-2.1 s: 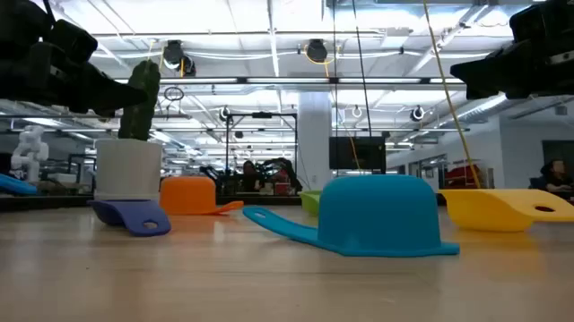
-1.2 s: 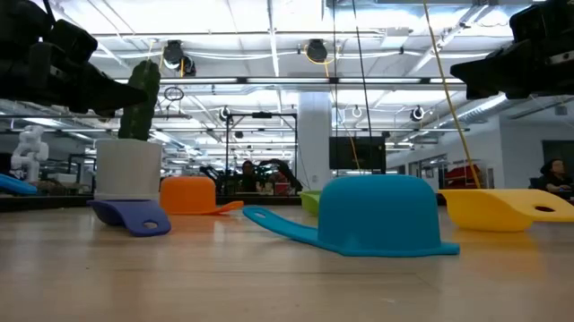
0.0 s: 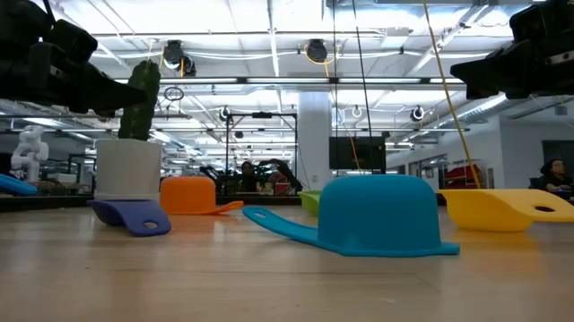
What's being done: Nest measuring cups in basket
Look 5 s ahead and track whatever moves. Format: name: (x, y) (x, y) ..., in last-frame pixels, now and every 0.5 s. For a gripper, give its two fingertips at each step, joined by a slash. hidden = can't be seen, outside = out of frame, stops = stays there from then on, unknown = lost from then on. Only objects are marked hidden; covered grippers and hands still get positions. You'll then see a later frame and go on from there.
robot's left gripper: (150, 97)/(149, 96) (150, 97)/(149, 96) (150, 97)/(149, 96) (150, 97)/(149, 96) (150, 97)/(149, 96) (150, 97)/(149, 96) (149, 60)/(148, 58) outside outside (217, 0)/outside (228, 52)/(227, 51)
robot's right gripper: (455, 81)/(455, 81) (455, 81)/(455, 81) (455, 81)/(455, 81) (455, 81)/(455, 81) (455, 81)/(455, 81) (455, 81)/(455, 81) (455, 81)/(455, 81) (455, 80)/(455, 80) (455, 77)/(455, 77) (452, 61)/(452, 61) (425, 26)/(425, 26)

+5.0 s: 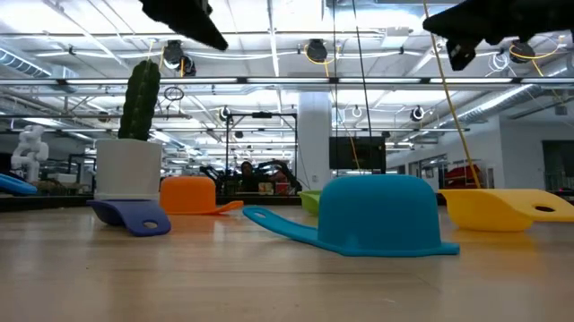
orange measuring cup: (192, 197) (192, 197) (192, 197) (192, 197) (192, 195) (196, 185) (227, 158) (258, 131) (274, 124) (284, 123) (318, 126)
robot's left gripper: (228, 52)/(227, 51) (240, 128)/(238, 134) (242, 185)/(242, 204) (238, 199)/(242, 219) (232, 208)/(234, 217) (238, 186)/(238, 186) (261, 115)/(261, 115) (291, 73)/(291, 73) (298, 65)/(298, 65) (310, 60)/(310, 59) (305, 37)/(307, 29)
robot's right gripper: (425, 26)/(425, 26) (405, 74)/(405, 74) (411, 91)/(411, 91) (412, 91)/(412, 91) (413, 91)/(413, 91) (410, 81)/(410, 81) (368, 84)/(368, 84) (321, 78)/(320, 83) (298, 88)/(301, 93) (298, 78)/(299, 80) (321, 82)/(321, 82)

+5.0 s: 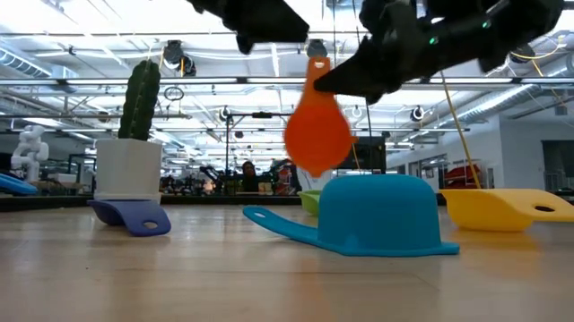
orange measuring cup: (318, 126) (448, 86) hidden hidden hidden hidden hidden hidden hidden hidden hidden
robot's left gripper: (305, 37)/(307, 29) (286, 26)/(287, 18) (281, 10)/outside outside outside outside outside outside outside outside outside
robot's right gripper: (321, 82)/(321, 82) (415, 49)/(415, 49) outside outside outside outside outside outside outside outside outside

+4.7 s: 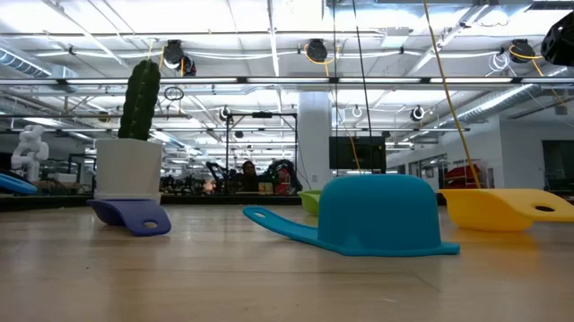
yellow measuring cup: (502, 208) (502, 208) (502, 208) (502, 208) (502, 208) (502, 208) (502, 208) (502, 208) (498, 208) (491, 208) (484, 208)
white plastic basket: hidden hidden hidden hidden (572, 166) (572, 168) (571, 171) (570, 174) (565, 178) (558, 182) (550, 187)
robot's right gripper: outside outside outside outside outside outside outside outside outside (542, 171)/(541, 171) (517, 167)/(516, 167)

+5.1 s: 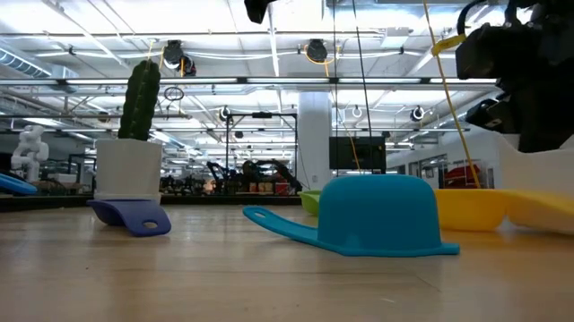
robot's left gripper: outside outside outside (271, 19)/(268, 5) (168, 3)/outside (48, 105)/(9, 65) outside outside outside outside outside
robot's right gripper: (511, 163)/(511, 163) (512, 150)/(494, 157) (518, 101)/(499, 119) (450, 64)/(439, 77) (452, 49)/(438, 65) (444, 28)/(428, 45) (457, 18)/(436, 39) (461, 17)/(439, 38) (457, 8)/(435, 31) (453, 0)/(432, 24) (449, 3)/(429, 25)

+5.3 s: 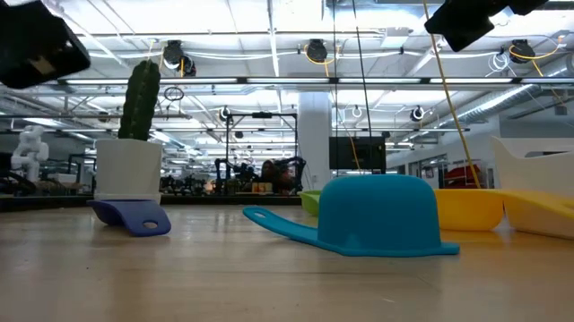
blue measuring cup: hidden hidden hidden hidden hidden hidden hidden (20, 127) (120, 86) (281, 23) (337, 14)
robot's left gripper: outside outside (40, 166)/outside (73, 83)/(68, 66) outside outside outside outside (227, 0)/outside outside outside
robot's right gripper: (449, 3)/(429, 26) (450, 3)/(429, 25) (450, 3)/(429, 25) (451, 2)/(430, 25) outside/(433, 24) outside/(433, 24) (455, 0)/(433, 24) (449, 3)/(429, 26) outside/(393, 7) outside outside

